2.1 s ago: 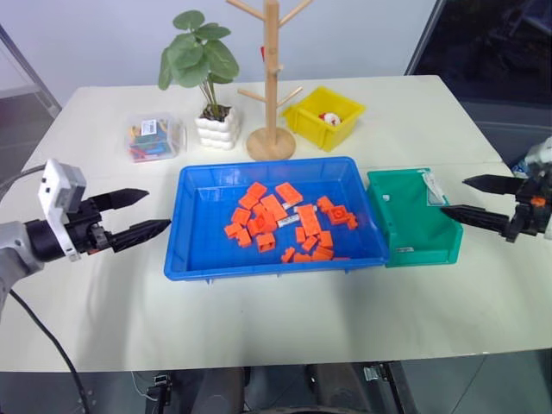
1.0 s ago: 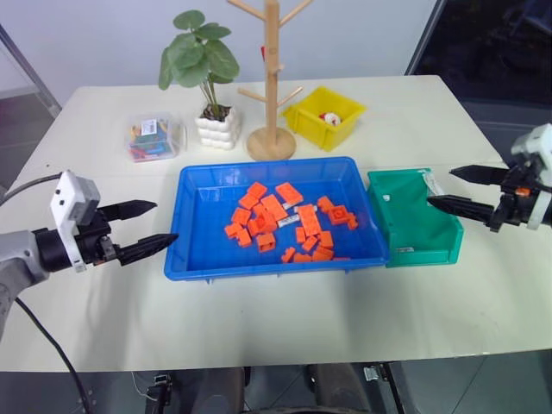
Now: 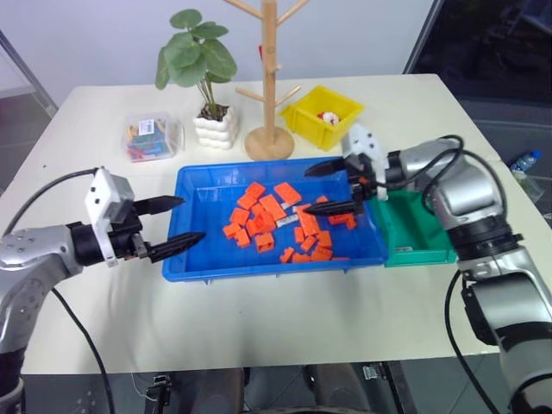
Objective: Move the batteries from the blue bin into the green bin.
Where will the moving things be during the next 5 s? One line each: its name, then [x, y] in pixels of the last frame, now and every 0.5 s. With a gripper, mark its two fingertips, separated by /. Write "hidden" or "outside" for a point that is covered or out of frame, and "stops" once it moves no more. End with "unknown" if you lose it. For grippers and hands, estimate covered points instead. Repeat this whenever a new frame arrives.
white battery: [287, 220] [287, 220] [287, 220] [287, 220] [287, 220] [285, 220] [285, 222] [299, 216] [369, 188] [427, 193] [397, 217]
white battery: [305, 209] [305, 209] [305, 209] [305, 209] hidden hidden hidden hidden [317, 208] stops
left gripper: [185, 200]/[206, 234] [191, 202]/[215, 234] [192, 201]/[218, 231] [192, 198]/[218, 227] [196, 198]/[223, 225] [195, 198]/[222, 226] [195, 198]/[223, 224] [201, 194]/[228, 221] [231, 174]/[253, 203] [262, 167]/[280, 198] [234, 157]/[256, 185]
right gripper: [304, 173]/[303, 210] [281, 196]/[285, 229] [283, 198]/[290, 231] [284, 207]/[293, 240] [281, 209]/[287, 240] [280, 213]/[285, 241] [277, 219]/[278, 233] [291, 215]/[290, 224] [363, 185]/[359, 195] [425, 185]/[417, 197] [396, 149]/[370, 176]

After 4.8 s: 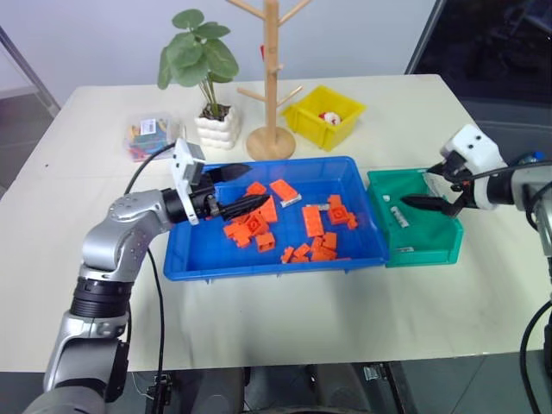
white battery: [291, 201] [291, 201] [291, 201] [292, 210] [292, 210] [292, 210] [287, 205] [284, 210] [291, 203] [348, 164] [408, 188]
long orange brick: [283, 191] [283, 191] [283, 191] [277, 191] stops
left gripper: [253, 167]/[271, 196] [207, 141]/[233, 168] [197, 161]/[224, 191] [191, 169]/[221, 196] [191, 169]/[220, 197] [191, 169]/[220, 198] [196, 172]/[223, 203] [196, 173]/[223, 203] [199, 170]/[226, 201] [235, 159]/[254, 191] [254, 162]/[269, 194]
right gripper: [426, 170]/[400, 199] [350, 118]/[324, 142] [283, 185]/[260, 205] [282, 175]/[261, 198] [292, 188]/[275, 214] [301, 202]/[289, 229] [299, 196]/[288, 223] [287, 198]/[273, 228] [293, 193]/[283, 214] [349, 154]/[337, 174] [413, 177]/[396, 196]

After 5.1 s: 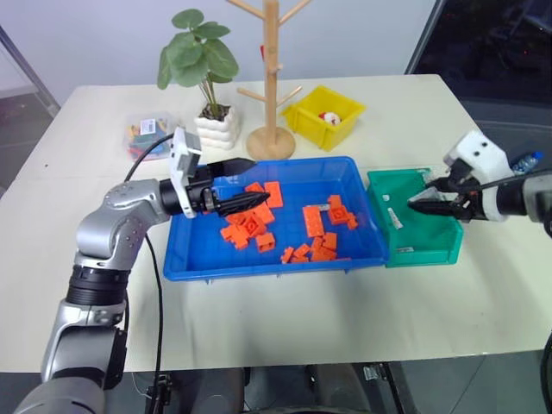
white battery: [420, 197] [401, 228] hidden hidden hidden hidden hidden hidden [407, 231] stops
white battery: [317, 208] [314, 208] [323, 209] [323, 209] [322, 208] [320, 205] hidden hidden [322, 203] [348, 179] [375, 154]
long orange brick: [313, 222] [309, 221] [318, 222] [318, 222] [317, 222] [304, 216] [274, 207] [241, 260] stops
left gripper: [257, 163]/[271, 195] [245, 166]/[261, 198] [224, 166]/[246, 199] [223, 170]/[245, 200] [221, 169]/[245, 199] [219, 167]/[244, 196] [215, 164]/[240, 193] [213, 161]/[236, 192] [243, 190]/[257, 226] [248, 181]/[262, 216] [253, 172]/[266, 206]
right gripper: [425, 185]/[407, 204] [410, 140]/[381, 169] [317, 200]/[293, 223] [320, 198]/[298, 228] [320, 202]/[301, 230] [311, 202]/[300, 226] [297, 184]/[281, 210] [312, 203]/[294, 228] [331, 191]/[316, 212] [354, 169]/[342, 185] [377, 148]/[367, 159]

